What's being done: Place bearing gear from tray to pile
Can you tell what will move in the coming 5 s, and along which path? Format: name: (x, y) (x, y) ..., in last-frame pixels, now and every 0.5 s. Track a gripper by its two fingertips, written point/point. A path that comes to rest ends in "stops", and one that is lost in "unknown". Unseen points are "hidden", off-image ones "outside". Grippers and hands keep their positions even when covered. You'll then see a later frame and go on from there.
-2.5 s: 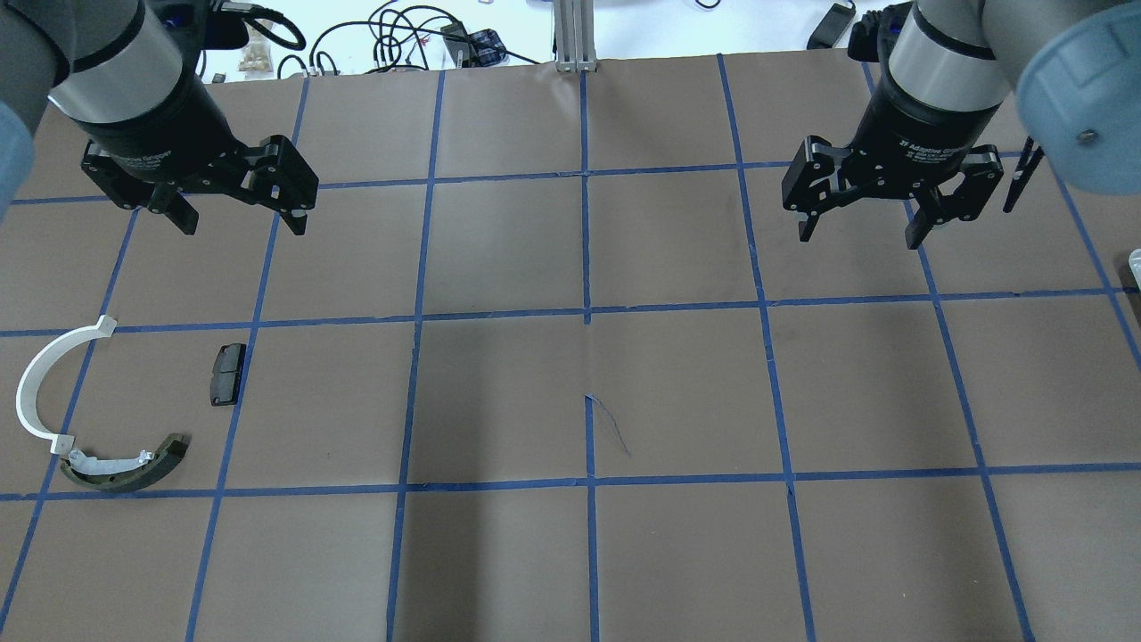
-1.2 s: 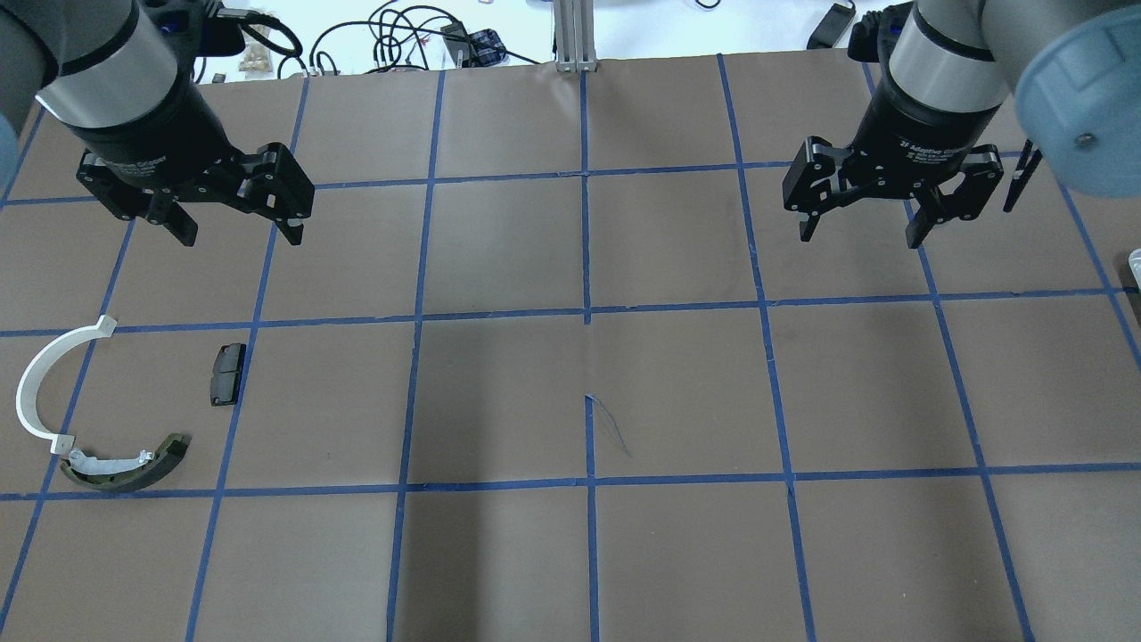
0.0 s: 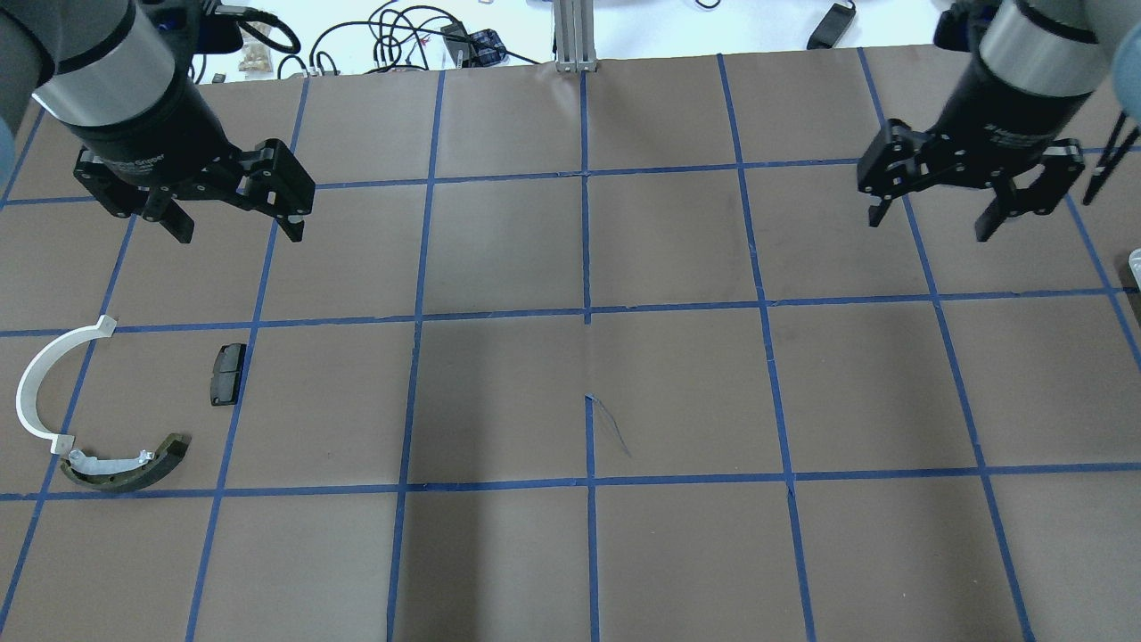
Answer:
robot's right gripper: (895, 218)/(995, 232) (1053, 225)/outside outside outside outside outside outside outside outside outside outside

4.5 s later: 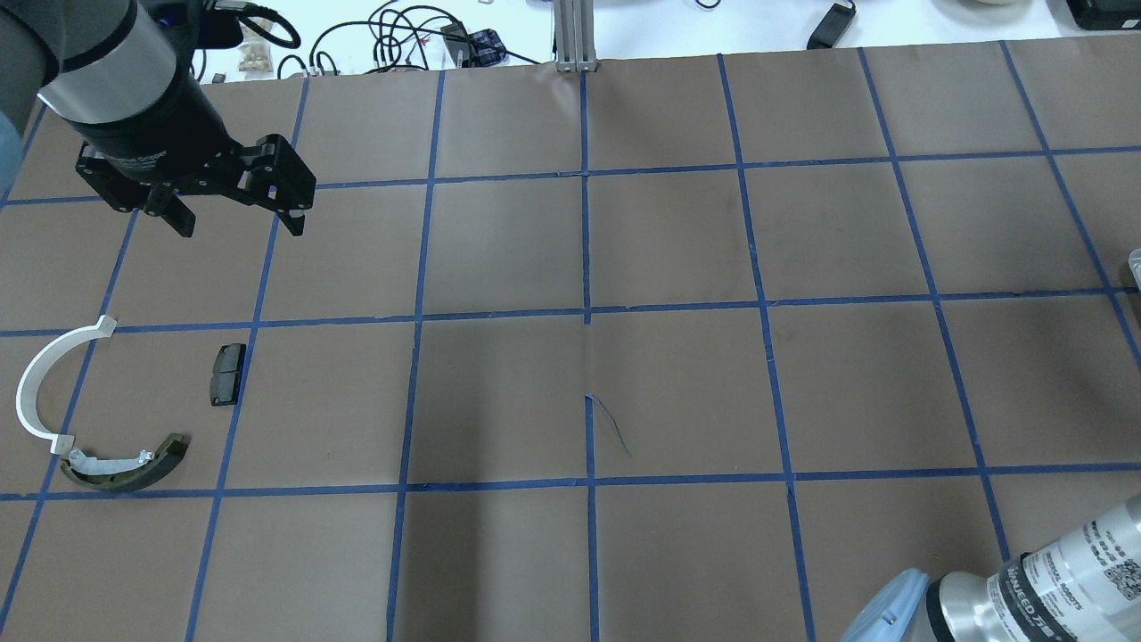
small black bearing gear: hidden hidden hidden hidden hidden (1000, 230) (792, 241) (629, 299) (570, 349) (555, 360) (553, 365)
robot's left gripper: (195, 230)/(296, 228) (195, 229)/(296, 227) (195, 230)/(296, 228) (195, 230)/(296, 228) (195, 230)/(296, 228) (197, 230)/(297, 228) (197, 230)/(298, 229) (197, 229)/(297, 228) (209, 213)/(306, 211) (289, 256)/(368, 250) (344, 313)/(414, 309)
robot's right gripper: outside outside outside outside outside (1003, 226)/(1021, 229) (777, 232)/(795, 236) (624, 297)/(641, 301) (562, 349)/(578, 352) (549, 346)/(586, 352) (653, 261)/(719, 274)

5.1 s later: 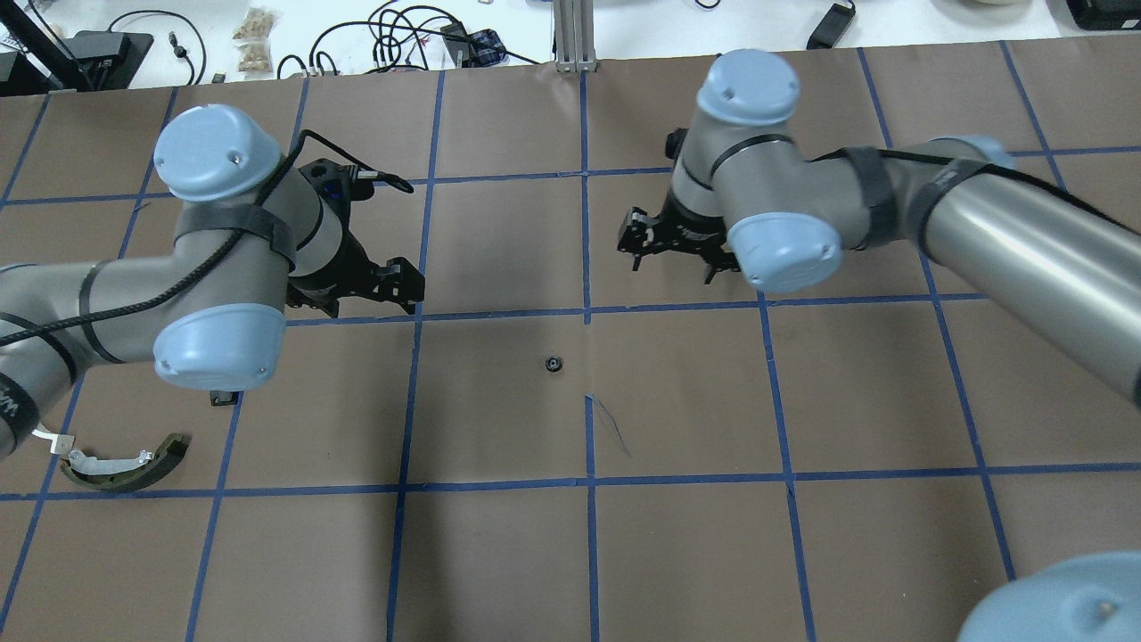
small black bearing gear: (553, 366) (553, 366) (553, 366) (553, 366) (553, 366) (538, 349) (441, 317) (326, 286) (214, 313) (156, 348) (153, 364)
robot's left gripper: (358, 319)/(427, 316) (460, 354)/(525, 347) (511, 362)/(572, 357) (523, 365)/(579, 361) (539, 363)/(568, 362) (531, 349)/(550, 349) (454, 310)/(475, 308) (322, 285)/(343, 286) (207, 314)/(227, 316) (144, 355)/(164, 358) (126, 351)/(170, 355)
robot's right gripper: (687, 250)/(753, 262) (883, 227)/(952, 236) (1081, 270)/outside outside outside outside outside outside outside outside (958, 239)/(976, 236)

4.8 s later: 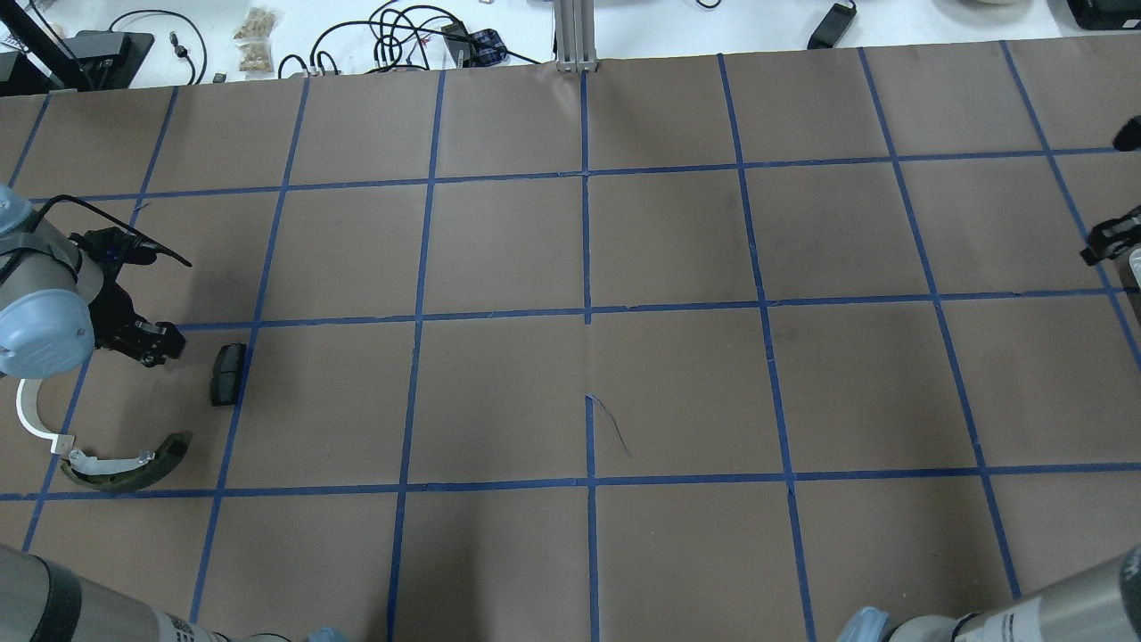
robot's left gripper: (139, 358)/(164, 360) (110, 338)/(174, 343) (140, 297)/(212, 293) (202, 249)/(281, 238) (260, 220)/(346, 210) (293, 243)/(376, 233) (391, 291)/(463, 276) (487, 335)/(552, 320) (512, 365)/(569, 354) (523, 369)/(562, 362) (534, 358)/(550, 355)
robot's right gripper: (1038, 245)/(1056, 240) (821, 249)/(839, 249) (653, 289)/(670, 293) (557, 343)/(573, 348) (530, 353)/(558, 362) (537, 312)/(598, 332) (637, 248)/(705, 266) (731, 234)/(810, 251) (758, 245)/(845, 264) (760, 261)/(849, 280) (765, 271)/(855, 283)

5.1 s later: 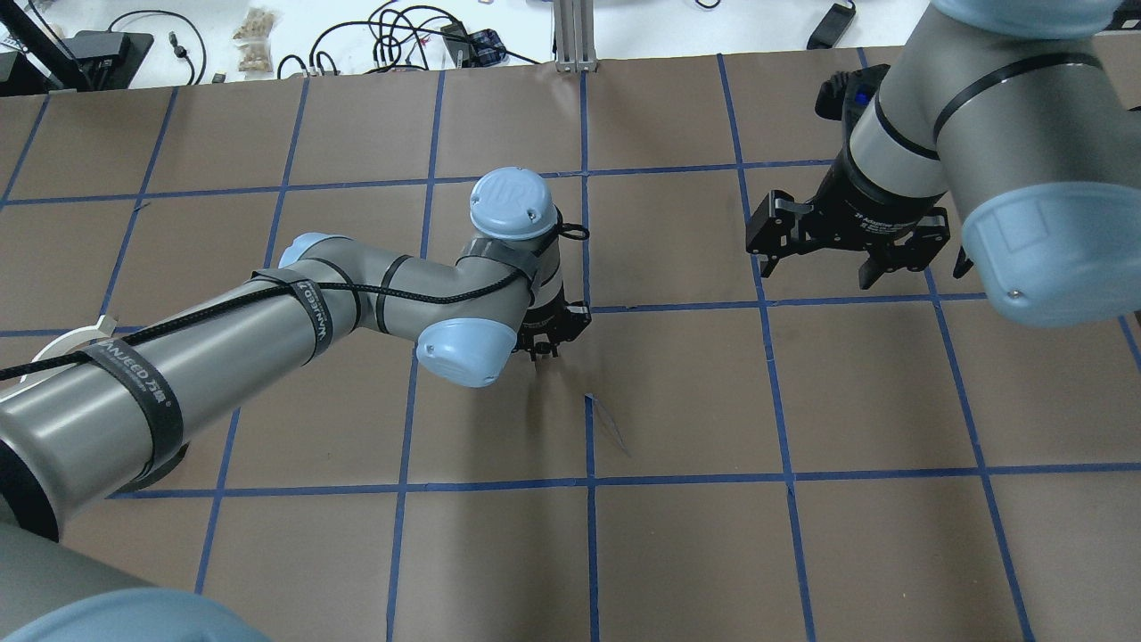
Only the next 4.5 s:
small black bearing gear: (542, 350) (480, 317) (365, 312) (228, 335) (170, 347) (191, 348) stops
robot's left gripper: (533, 355)/(549, 351) (475, 321)/(492, 318) (326, 319)/(345, 319) (203, 345)/(219, 346) (161, 354)/(177, 356) (144, 350)/(178, 353) (117, 337)/(180, 342) (116, 290)/(185, 289) (191, 213)/(274, 205) (261, 196)/(356, 189)
robot's right gripper: (768, 269)/(859, 281) (812, 256)/(908, 266) (825, 248)/(924, 257) (813, 236)/(912, 242) (806, 238)/(905, 245) (801, 242)/(899, 250) stops

